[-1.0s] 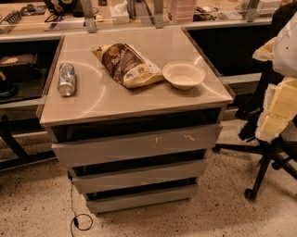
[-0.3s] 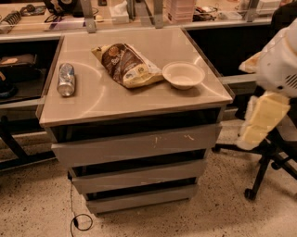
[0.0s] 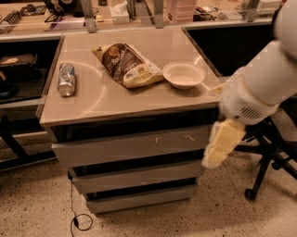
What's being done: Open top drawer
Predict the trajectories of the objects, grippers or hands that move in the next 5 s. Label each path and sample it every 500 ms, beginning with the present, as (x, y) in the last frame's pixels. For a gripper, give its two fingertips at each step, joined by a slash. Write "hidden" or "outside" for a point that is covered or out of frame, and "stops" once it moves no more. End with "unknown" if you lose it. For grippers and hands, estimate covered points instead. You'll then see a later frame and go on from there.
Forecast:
gray top drawer: (136, 138) (136, 138) (136, 138) (136, 138) (136, 138) (136, 138) (136, 138) (137, 139) (137, 141) (138, 149) (139, 152)
robot gripper with yellow fingers: (210, 92)/(207, 165) (178, 112)/(176, 178) (167, 118)/(164, 181) (163, 116)/(161, 176) (164, 117)/(161, 174) (165, 122)/(162, 175) (167, 124)/(164, 175) (167, 128)/(165, 180) (168, 131)/(168, 185) (170, 137)/(172, 191) (174, 140)/(176, 198)

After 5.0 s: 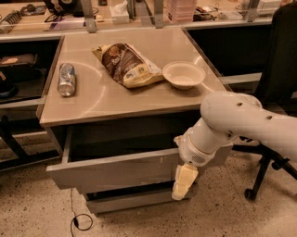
gray top drawer: (139, 152) (139, 152) (139, 153) (139, 154) (140, 156) (141, 162) (142, 169) (142, 172) (143, 175) (144, 177) (144, 178)
robot gripper with yellow fingers: (174, 140)/(176, 198) (171, 143)/(174, 202) (167, 146)/(171, 205) (165, 149)/(171, 209) (167, 151)/(173, 211) (174, 161)/(182, 222) (183, 172)/(194, 235) (187, 175)/(199, 235) (191, 179)/(204, 235) (199, 184)/(214, 235) (203, 186)/(218, 235)

